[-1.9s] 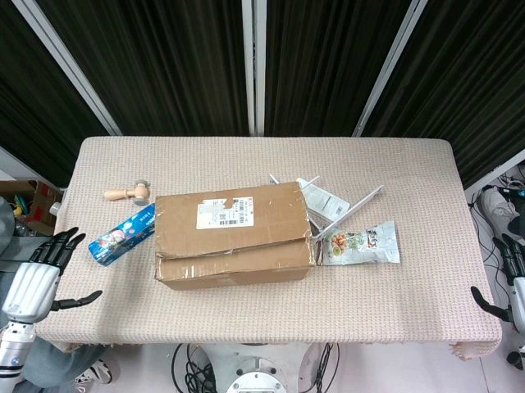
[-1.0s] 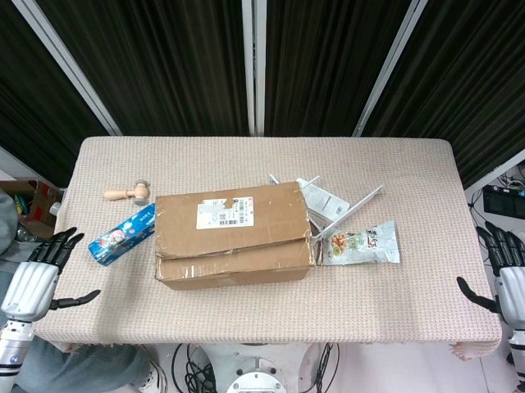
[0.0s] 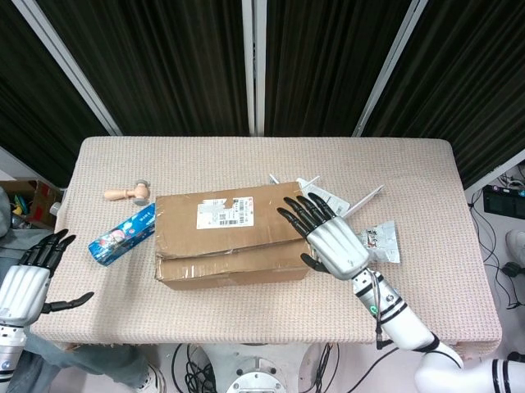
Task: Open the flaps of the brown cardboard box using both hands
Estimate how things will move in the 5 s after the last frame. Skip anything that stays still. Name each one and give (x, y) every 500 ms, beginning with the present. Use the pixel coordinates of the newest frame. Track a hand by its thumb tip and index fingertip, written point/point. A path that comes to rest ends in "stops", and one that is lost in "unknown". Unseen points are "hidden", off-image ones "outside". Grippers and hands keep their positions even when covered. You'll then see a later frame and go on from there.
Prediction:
left robot hand: (94, 293)/(75, 236) (86, 294)/(67, 237) (81, 291)/(60, 235) (75, 285)/(53, 229) (104, 251)/(98, 191) (166, 238)/(167, 181) (207, 233)/(209, 182) (209, 229)/(208, 186) (212, 227)/(212, 188) (212, 229)/(213, 188) (208, 232)/(217, 184)
right robot hand: (302, 255)/(277, 209) (281, 246)/(255, 204) (263, 216)/(233, 163) (247, 158)/(228, 104) (336, 153)/(343, 94) (449, 191)/(459, 143) (514, 216)/(523, 178) (511, 215)/(523, 176) (515, 215)/(523, 176) (517, 214)/(523, 176) (520, 214)/(523, 176)

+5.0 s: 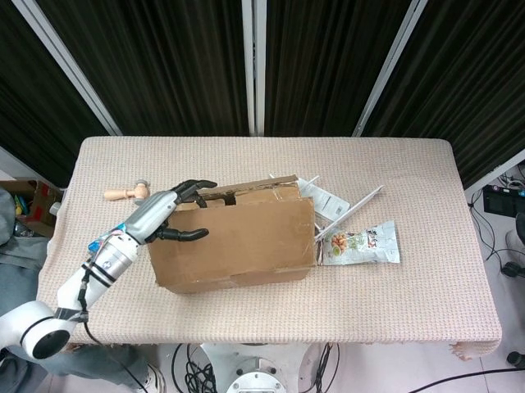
brown cardboard box: (234, 237) (235, 238) (236, 257) (236, 257) (236, 257) (236, 257) (246, 256) (248, 255) (256, 253) (262, 252) (258, 255)
left robot hand: (208, 232)/(217, 184) (175, 266)/(212, 232) (154, 273)/(199, 242) (180, 264)/(198, 212) (215, 237)/(238, 190) (235, 237)/(262, 184) (253, 225)/(283, 166) (287, 200)/(312, 140) (339, 212)/(355, 142) (347, 211)/(365, 142) (303, 201)/(319, 137)
right robot hand: (520, 214)/(523, 176) (512, 218)/(523, 179) (514, 222)/(523, 182) (523, 223)/(523, 183) outside outside outside outside outside outside outside

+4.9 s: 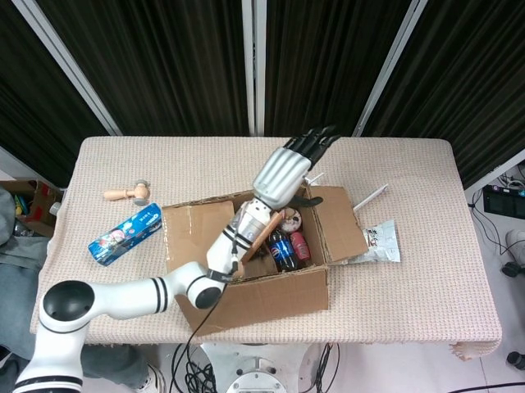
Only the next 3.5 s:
brown cardboard box: (258, 255) (258, 255) (258, 255) (258, 255) (258, 255) (258, 255) (249, 253) (244, 252)
left robot hand: (322, 199)/(340, 136) (227, 208)/(236, 142) (209, 245)/(227, 196) (237, 273)/(255, 240) (249, 271)/(257, 245) (246, 264)/(250, 243) (231, 256)/(239, 231) (179, 235)/(187, 203)
right robot hand: outside (462, 214)/(506, 160) (466, 215)/(512, 159) (472, 215)/(519, 161) (475, 215)/(523, 162) (477, 213)/(523, 162) (477, 213)/(523, 161) (472, 214)/(521, 158)

